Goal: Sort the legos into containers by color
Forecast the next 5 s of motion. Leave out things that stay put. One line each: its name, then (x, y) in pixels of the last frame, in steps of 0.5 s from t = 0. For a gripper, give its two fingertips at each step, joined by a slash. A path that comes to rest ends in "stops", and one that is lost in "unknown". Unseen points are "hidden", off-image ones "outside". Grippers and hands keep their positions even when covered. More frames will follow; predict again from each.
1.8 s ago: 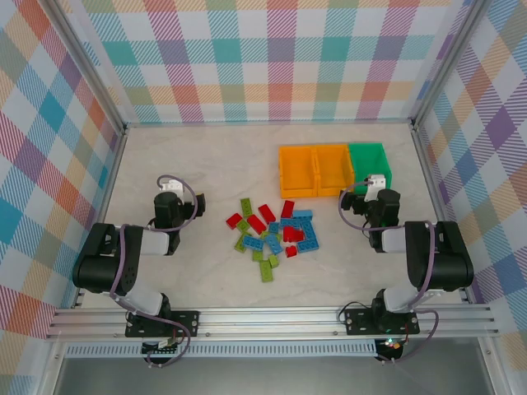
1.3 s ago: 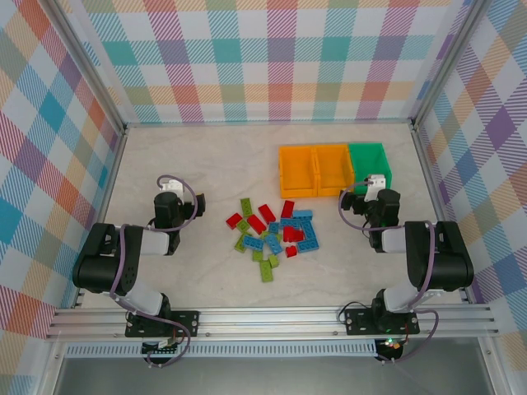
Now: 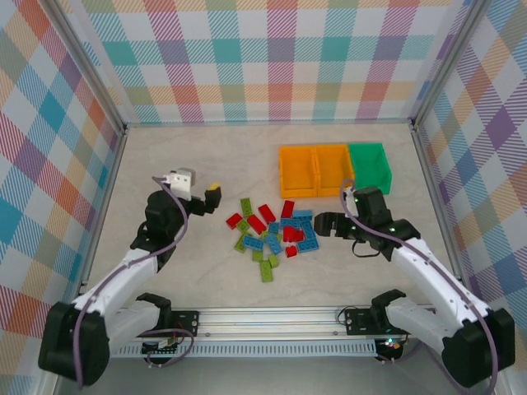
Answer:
blue lego brick: (302, 215) (302, 215) (302, 215) hidden hidden hidden hidden (364, 168) stops
robot's left gripper: (187, 178)/(216, 184) (247, 216)/(266, 239) (259, 227)/(275, 253) (256, 225)/(273, 250) (254, 220)/(272, 246) (254, 219)/(272, 245) (251, 217)/(270, 242) (223, 207)/(251, 221) (231, 212)/(257, 231) stops
robot's right gripper: (317, 223)/(341, 224) (296, 215)/(322, 215) (295, 212)/(317, 211) (292, 211)/(311, 211) (301, 214)/(317, 214) (348, 167)/(364, 173) (360, 156)/(380, 166) (322, 171)/(343, 178) (277, 207)/(298, 206) (288, 213)/(296, 212) (324, 172)/(333, 173)

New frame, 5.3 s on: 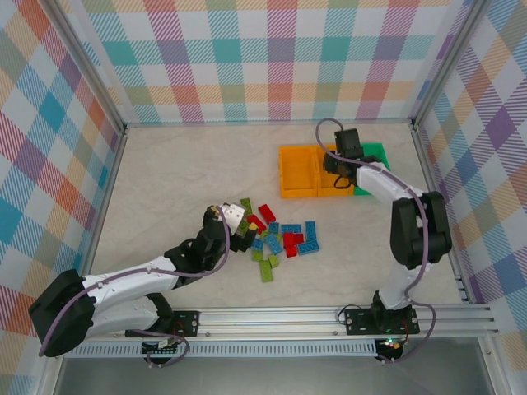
green lego brick: (246, 207) (246, 207) (246, 207) (246, 207) hidden hidden hidden hidden (302, 169) stops
robot's left gripper: (223, 209)/(251, 223) (207, 205)/(237, 209) (217, 196)/(244, 190) (231, 207)/(248, 203) (239, 206)/(249, 205) (258, 186)/(264, 185) (299, 162)/(304, 163) (289, 161)/(301, 162) (258, 201)/(275, 214) (241, 230)/(263, 253) (246, 237)/(265, 262)
robot's right gripper: (329, 161)/(339, 162) (324, 171)/(339, 174) (281, 248)/(297, 243) (287, 269)/(308, 260) (289, 268)/(310, 258) (299, 245)/(324, 236) (304, 234)/(331, 227) (306, 235)/(334, 229) (309, 236)/(335, 235) (306, 229)/(321, 228) (315, 224)/(323, 224)

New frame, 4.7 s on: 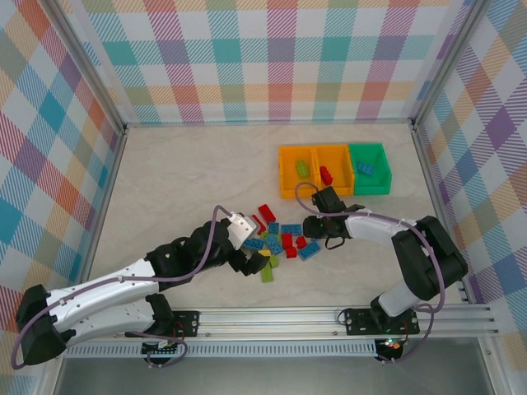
blue lego brick: (312, 231) hidden hidden (362, 177) hidden (361, 178) stops
red lego brick: hidden (234, 221) (234, 221) (234, 221) (234, 221) (234, 221) (234, 222) (233, 225) hidden hidden (333, 183)
robot's left gripper: (246, 227)/(268, 251) (243, 233)/(263, 258) (238, 227)/(260, 251) (230, 222)/(255, 243) (188, 218)/(217, 211) (217, 223)/(241, 210) (224, 226)/(238, 217) (228, 224)/(239, 216) (303, 177)/(316, 176) (329, 156)/(346, 158) (314, 163)/(334, 167)
robot's right gripper: (307, 230)/(319, 229) (334, 199)/(342, 200) (368, 162)/(376, 166) (354, 156)/(373, 166) (293, 213)/(312, 211) (289, 239)/(308, 234) (289, 239)/(308, 234) (293, 236)/(312, 231) (318, 221)/(341, 219) (325, 227)/(347, 227) (322, 231)/(347, 233)

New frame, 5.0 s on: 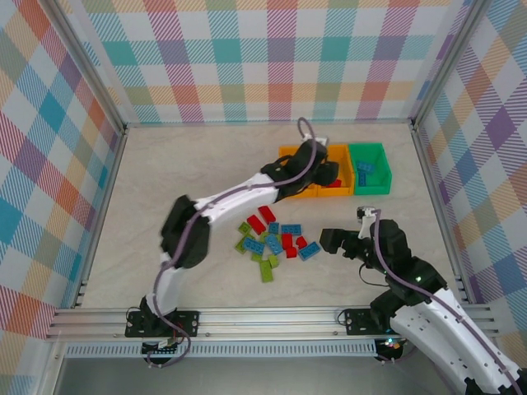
blue lego brick: (309, 251) (309, 251) hidden hidden (313, 253) hidden (336, 281) (316, 299) (296, 317) (296, 317) (304, 310)
robot's left gripper: (313, 163)/(333, 167) (264, 212)/(283, 237) (252, 236)/(268, 266) (241, 234)/(260, 261) (241, 233)/(260, 260) (241, 233)/(259, 262) (239, 232)/(258, 261) (236, 230)/(257, 257) (236, 232)/(257, 258) (229, 227)/(250, 254) (231, 230)/(252, 257)
robot's right gripper: (322, 231)/(347, 233) (308, 249)/(332, 250) (299, 254)/(324, 252) (297, 247)/(320, 246) (305, 246)/(322, 246) (333, 212)/(351, 216) (364, 159)/(379, 167) (354, 165)/(377, 178) (304, 231)/(329, 231) (292, 316)/(317, 301) (295, 316)/(310, 304)

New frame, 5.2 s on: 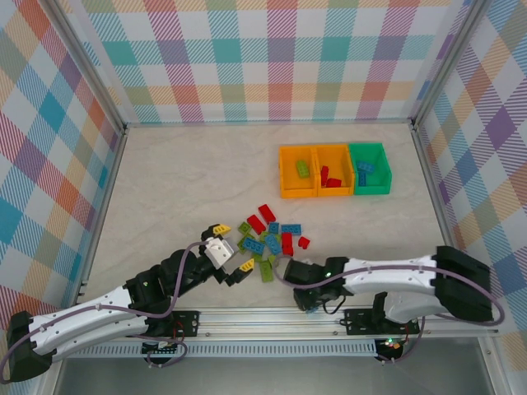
blue lego brick: (309, 305) (333, 237) (360, 174) (366, 160) stops
robot's left gripper: (232, 230)/(252, 258) (239, 236)/(257, 265) (238, 235)/(256, 263) (233, 231)/(254, 258) (201, 224)/(229, 223) (221, 226)/(243, 220) (233, 230)/(249, 226) (229, 229)/(239, 226) (271, 185)/(281, 184) (297, 165)/(317, 169) (281, 196)/(302, 215)
robot's right gripper: (302, 300)/(310, 297) (319, 240)/(326, 241) (362, 161)/(367, 165) (364, 147)/(379, 158) (319, 189)/(334, 194) (285, 260)/(300, 255) (282, 261)/(299, 256) (282, 257)/(299, 251) (299, 232)/(321, 227) (312, 236)/(336, 232) (301, 249)/(326, 245)

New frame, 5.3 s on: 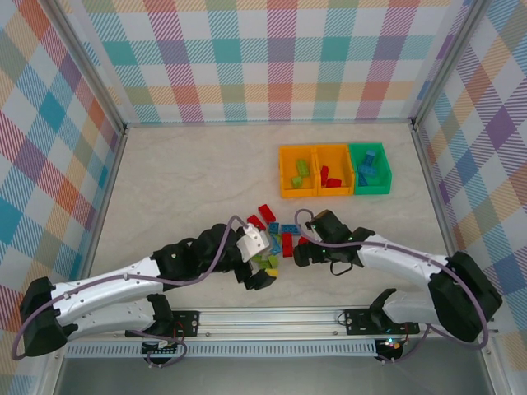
small red lego brick: (304, 243) hidden hidden hidden (331, 172) (331, 172) (331, 172) (331, 172) (331, 172) (331, 172) hidden
red lego brick: (287, 239) (286, 237) (286, 236) (286, 235) (286, 235) hidden hidden hidden hidden (328, 174) (327, 174)
robot's left gripper: (263, 240)/(277, 271) (262, 249)/(273, 280) (261, 247)/(273, 278) (242, 232)/(261, 260) (231, 227)/(254, 252) (235, 230)/(256, 256) (236, 231)/(257, 258) (238, 232)/(258, 260) (237, 231)/(257, 258) (224, 225)/(249, 247) (221, 222)/(247, 241)
robot's right gripper: (298, 256)/(321, 250) (296, 246)/(308, 242) (299, 233)/(305, 231) (336, 163)/(342, 165) (324, 170)/(340, 176) (285, 235)/(302, 234) (283, 235)/(291, 234) (295, 221)/(303, 220) (333, 159)/(341, 161) (325, 162)/(340, 166) (291, 226)/(309, 220)

